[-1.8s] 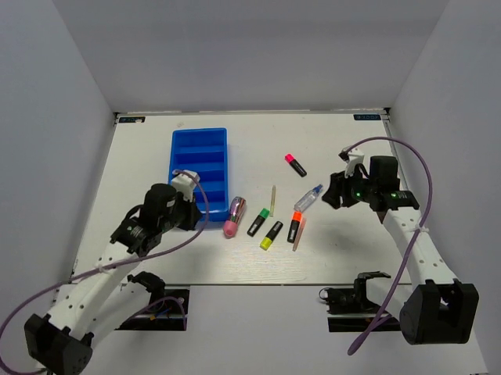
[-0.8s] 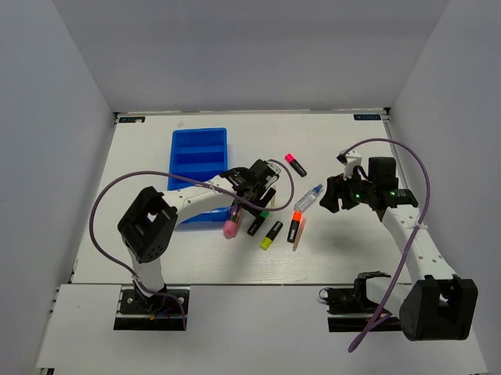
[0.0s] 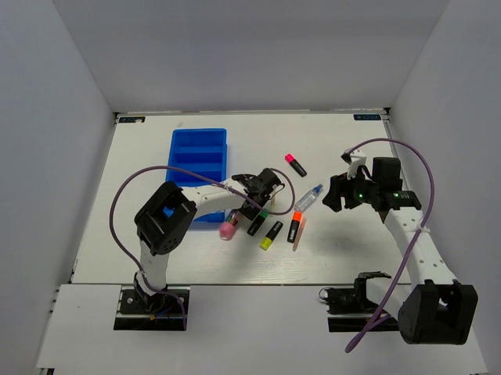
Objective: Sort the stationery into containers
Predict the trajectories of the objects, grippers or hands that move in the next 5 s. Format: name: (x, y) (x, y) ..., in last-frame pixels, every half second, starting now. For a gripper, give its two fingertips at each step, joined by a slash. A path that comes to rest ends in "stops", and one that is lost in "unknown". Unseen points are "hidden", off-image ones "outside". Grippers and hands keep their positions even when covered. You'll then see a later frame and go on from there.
pink-capped pencil tube: (233, 220) (242, 209) (232, 193) (196, 186) (193, 191) (194, 196) (198, 201) (200, 204) (200, 205) (200, 205) hidden
robot's left gripper: (234, 204)/(246, 213) (243, 199)/(255, 208) (233, 168)/(246, 177) (203, 174)/(210, 184) (205, 175)/(209, 186) (209, 185)/(211, 198) (208, 179)/(212, 197) (214, 177)/(214, 177) (267, 181)/(279, 191) (251, 205)/(262, 218) (253, 215)/(263, 225)
robot's right gripper: (324, 200)/(339, 193) (326, 199)/(343, 192) (328, 197)/(346, 191) (328, 197)/(346, 191) (329, 197)/(347, 191) (330, 197)/(347, 192) (331, 197)/(349, 191) (341, 193)/(341, 193) (333, 198)/(346, 195) stops

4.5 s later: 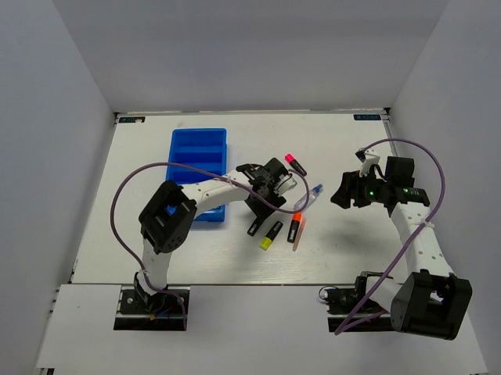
green-capped highlighter: (258, 222) (257, 221) (255, 220) (227, 185) (211, 172) (207, 176) hidden hidden hidden hidden hidden
robot's left gripper: (251, 205)/(262, 218) (253, 215)/(263, 225) (256, 219)/(261, 224) (239, 168)/(243, 175) (206, 169)/(209, 175) (208, 176)/(210, 182) (198, 172)/(205, 187) (191, 148)/(211, 165) (179, 206)/(200, 213) (173, 209)/(197, 215) (172, 209)/(196, 215)
robot's right gripper: (332, 198)/(347, 195) (331, 199)/(347, 195) (331, 199)/(348, 195) (335, 198)/(335, 198) (325, 207)/(325, 207) (324, 209)/(324, 207) (320, 217)/(328, 198) (318, 157)/(321, 155) (290, 156)/(303, 147) (291, 163)/(302, 156) (292, 167)/(296, 164)

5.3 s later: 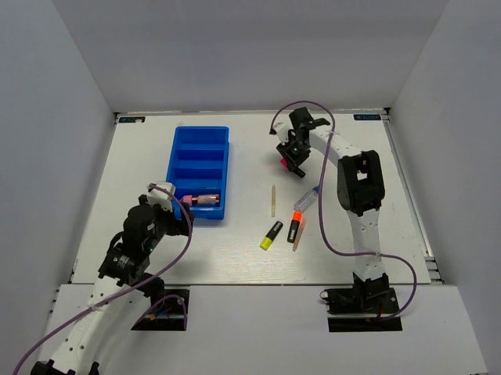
pink-capped highlighter: (293, 167) (234, 158) (202, 166) (196, 165) (198, 177) (196, 184) stops
yellow-capped highlighter: (272, 235) (272, 235) (272, 235) (272, 235) (272, 235) (272, 235) (272, 235) (272, 235) (272, 235) (270, 234) (244, 201)
robot's left gripper: (168, 208)/(193, 213) (155, 207)/(182, 208) (152, 207)/(179, 206) (151, 207)/(178, 206) (151, 207)/(179, 207) (173, 207)/(174, 208) (230, 207)/(247, 220) (274, 230)/(281, 240) (265, 227)/(274, 238) (274, 229)/(279, 234) (249, 201)/(255, 206)
robot's right gripper: (290, 169)/(293, 166) (232, 161)/(232, 155) (199, 168)/(200, 163) (192, 168)/(193, 162) (194, 173)/(195, 164) (198, 169)/(198, 169) (270, 152)/(270, 152) (328, 196)/(328, 196) (325, 200)/(325, 200) (327, 197)/(328, 197) (317, 205)/(317, 205)

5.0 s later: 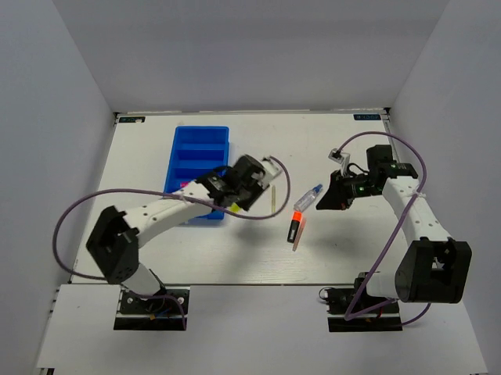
yellow-capped highlighter: (243, 200) (204, 176) (201, 178) (206, 179) stops
orange-capped highlighter: (294, 227) (294, 227) (294, 227) (294, 227) (294, 227) (294, 227) (294, 228) (295, 229) (286, 222) hidden (197, 168)
thin orange pen: (299, 234) (299, 234) (299, 234) (299, 234) (299, 234) (299, 234) (300, 235) (308, 237) (315, 241) (311, 239) (302, 236)
robot's left gripper: (246, 195)/(252, 201) (205, 168)/(209, 174) (206, 172)/(209, 178) (199, 158)/(211, 173) (204, 188)/(220, 197) (193, 225)/(212, 239) (190, 224)/(210, 236) (188, 222)/(208, 234) (160, 215)/(187, 217) (158, 214)/(184, 216) (155, 214)/(182, 214)
robot's right gripper: (316, 206)/(316, 206) (312, 214)/(312, 214) (312, 216)/(312, 214) (311, 224)/(313, 210) (313, 228)/(309, 217) (306, 223)/(297, 215) (297, 225)/(288, 217) (298, 232)/(288, 225) (292, 229)/(287, 225) (226, 163)/(225, 156) (200, 170)/(201, 163)

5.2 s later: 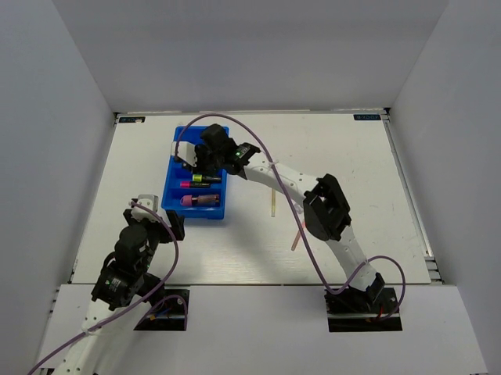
orange-capped highlighter: (197, 168) (198, 177) (200, 184) hidden hidden hidden hidden hidden hidden (200, 184) (200, 184)
thin pale yellow pen: (273, 201) (273, 201) (273, 201) (270, 201) (269, 201) (270, 201) (274, 200) (273, 199) (262, 179) (236, 154) (204, 152)
thin orange pen: (299, 235) (288, 231) (277, 226) (272, 225) stops
robot's left gripper: (155, 214)/(182, 214) (155, 214)/(182, 214) (167, 213)/(184, 214) (225, 196)/(242, 203) (260, 195)/(266, 197) (258, 201)/(269, 204) (267, 199)/(278, 201) (268, 198)/(270, 199) (267, 188)/(269, 188) (225, 140)/(227, 142) (206, 151)/(207, 153)
robot's right gripper: (197, 170)/(198, 164) (197, 179)/(198, 172) (200, 171)/(200, 171) (296, 157)/(296, 157) (322, 186)/(329, 184) (321, 192)/(327, 191) (320, 193)/(328, 192) (322, 190)/(330, 190) (319, 192)/(330, 192) (314, 199)/(314, 199) (310, 201)/(310, 201)

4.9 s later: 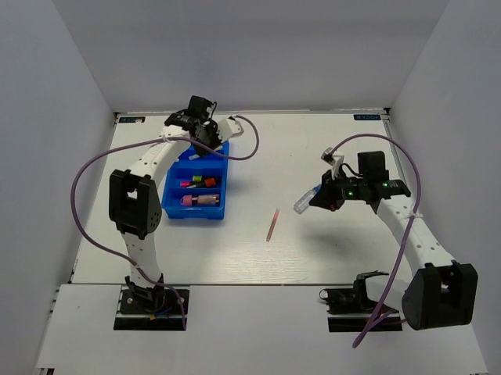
thin pale yellow pen: (205, 152) (200, 152) (203, 157) (205, 161) (206, 165) (206, 165) (206, 165) hidden hidden (206, 165) (206, 165)
robot's left gripper: (208, 151)/(209, 153) (204, 151)/(205, 153) (199, 142)/(209, 161) (233, 137)/(236, 141) (266, 215)/(269, 217) (271, 219)/(281, 226) (268, 224)/(274, 228) (271, 226)/(272, 227) (243, 167)/(244, 168) (202, 153)/(202, 154) (205, 155)/(205, 157)
robot's right gripper: (309, 202)/(309, 202) (313, 200)/(313, 200) (314, 200)/(316, 198) (309, 207)/(317, 199) (316, 199)/(330, 195) (319, 194)/(336, 190) (321, 193)/(338, 189) (324, 191)/(341, 188) (321, 198)/(322, 198) (316, 211)/(316, 211) (316, 215)/(316, 215)

